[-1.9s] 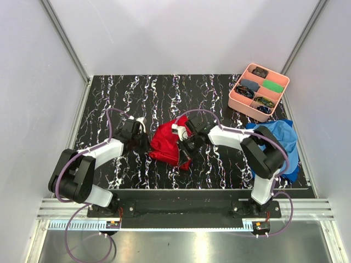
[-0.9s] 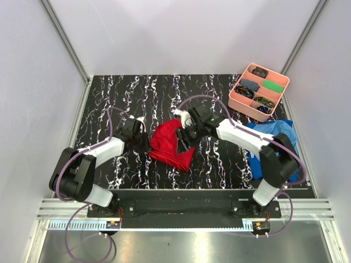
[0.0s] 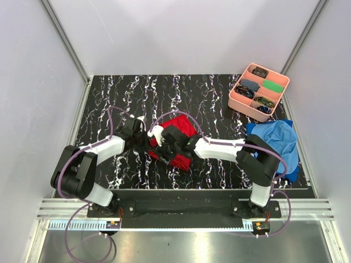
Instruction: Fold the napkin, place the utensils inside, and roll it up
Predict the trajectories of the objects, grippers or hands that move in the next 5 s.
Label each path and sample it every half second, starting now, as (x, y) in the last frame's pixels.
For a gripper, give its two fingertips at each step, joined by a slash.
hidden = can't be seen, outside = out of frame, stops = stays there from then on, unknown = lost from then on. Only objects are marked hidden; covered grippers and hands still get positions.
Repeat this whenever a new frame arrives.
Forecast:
robot's left gripper: (152, 149)/(152, 149) (152, 149)/(152, 149) (152, 149)/(152, 149) (152, 149)/(152, 149) (152, 149)/(152, 149) (146, 149)/(153, 147) (143, 152)/(155, 149) (146, 147)/(153, 146) (152, 147)/(153, 147) (152, 150)/(152, 150) (150, 152)/(150, 152)
robot's right gripper: (160, 159)/(166, 150) (163, 157)/(165, 154) (163, 159)/(166, 154) (163, 158)/(166, 152) (164, 153)/(165, 152) (166, 153)/(166, 153) (165, 153)/(165, 153) (165, 153)/(165, 153) (165, 154)/(165, 154) (169, 150)/(173, 145) (173, 168)/(178, 164)

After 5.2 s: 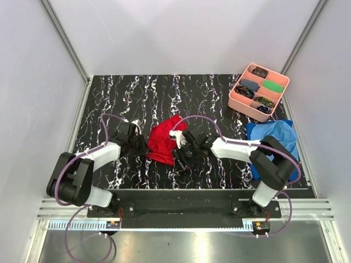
red napkin: (171, 144) (171, 144) (171, 144) (171, 144) (171, 143) (172, 143) (173, 145) (173, 148) (173, 151) (173, 151) (172, 148)
robot's left gripper: (150, 152)/(150, 152) (150, 152)/(150, 152) (150, 152)/(150, 152) (150, 152)/(150, 152) (151, 152)/(151, 152) (151, 151)/(151, 151) (150, 152)/(152, 151) (138, 154)/(149, 150) (141, 156)/(151, 153) (148, 158)/(151, 157) (151, 158)/(151, 158)
robot's right gripper: (175, 170)/(179, 166) (176, 168)/(180, 164) (178, 167)/(183, 163) (178, 166)/(183, 162) (164, 167)/(168, 156) (160, 161)/(164, 151) (160, 158)/(160, 158) (160, 164)/(160, 164) (161, 166)/(161, 166) (162, 167)/(162, 167) (162, 165)/(163, 163)

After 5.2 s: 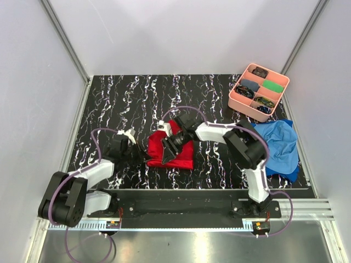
red napkin: (172, 147) (171, 148) (171, 147) (171, 147) (171, 147) (171, 147) (171, 147) (173, 151) (175, 153) stops
robot's left gripper: (151, 158)/(151, 158) (150, 159)/(150, 159) (151, 159)/(151, 159) (151, 159)/(151, 159) (151, 159)/(151, 159) (151, 159)/(151, 159) (151, 159)/(151, 159) (150, 160)/(153, 158) (146, 160)/(154, 157) (146, 159)/(155, 157) (149, 157)/(159, 156)
robot's right gripper: (163, 163)/(166, 159) (163, 171)/(167, 159) (161, 169)/(166, 157) (157, 175)/(161, 162) (162, 174)/(165, 162) (161, 172)/(164, 159) (164, 166)/(167, 155) (165, 167)/(165, 165) (165, 167)/(165, 166) stops

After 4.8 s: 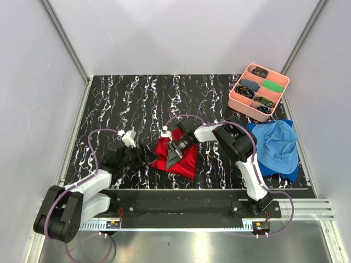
robot's left gripper: (148, 157)/(158, 156) (152, 159)/(160, 159) (155, 160)/(156, 160) (155, 159)/(155, 159) (155, 160)/(155, 159) (154, 160)/(154, 160) (150, 158)/(157, 157) (144, 156)/(153, 154) (147, 156)/(157, 154) (152, 157)/(160, 156) (157, 157)/(157, 157)
robot's right gripper: (167, 168)/(167, 168) (167, 168)/(168, 168) (167, 168)/(168, 167) (166, 153)/(171, 148) (164, 175)/(168, 164) (163, 171)/(167, 160) (165, 167)/(166, 163) (165, 167)/(166, 165) (166, 168)/(167, 167) (167, 168)/(168, 167) (167, 163)/(170, 160)

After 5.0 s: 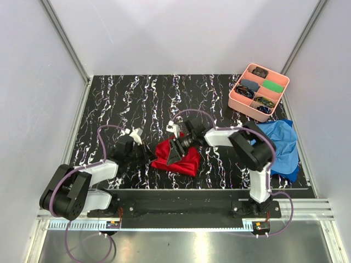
robot's left gripper: (157, 157)/(157, 157) (155, 158)/(155, 158) (155, 158)/(155, 158) (155, 159)/(155, 159) (153, 158)/(156, 157) (144, 157)/(154, 155) (148, 156)/(157, 155) (154, 157)/(156, 156) (155, 157)/(155, 157) stops
robot's right gripper: (167, 163)/(170, 160) (170, 167)/(176, 157) (165, 176)/(170, 164) (167, 170)/(170, 163) (165, 168)/(167, 165) (166, 167)/(167, 166) (167, 168)/(168, 167) (167, 169)/(168, 168) (168, 161)/(174, 155) (166, 172)/(171, 159) (169, 173)/(173, 161)

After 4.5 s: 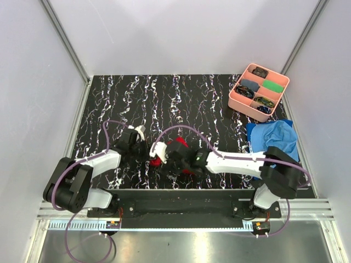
robot's left gripper: (156, 157)/(156, 157) (157, 157)/(157, 157) (155, 157)/(158, 156) (146, 154)/(154, 152) (148, 159)/(156, 158) (153, 158)/(154, 158) (153, 159)/(153, 159) (155, 157)/(155, 157) (156, 157)/(156, 157) (150, 155)/(157, 154) (143, 156)/(154, 154)
robot's right gripper: (166, 173)/(171, 160) (169, 173)/(173, 161) (170, 166)/(172, 161) (168, 167)/(169, 164) (168, 167)/(169, 165) (167, 167)/(168, 165) (166, 161)/(171, 155) (162, 169)/(166, 156) (165, 169)/(169, 157) (167, 165)/(170, 157) (166, 163)/(168, 158)

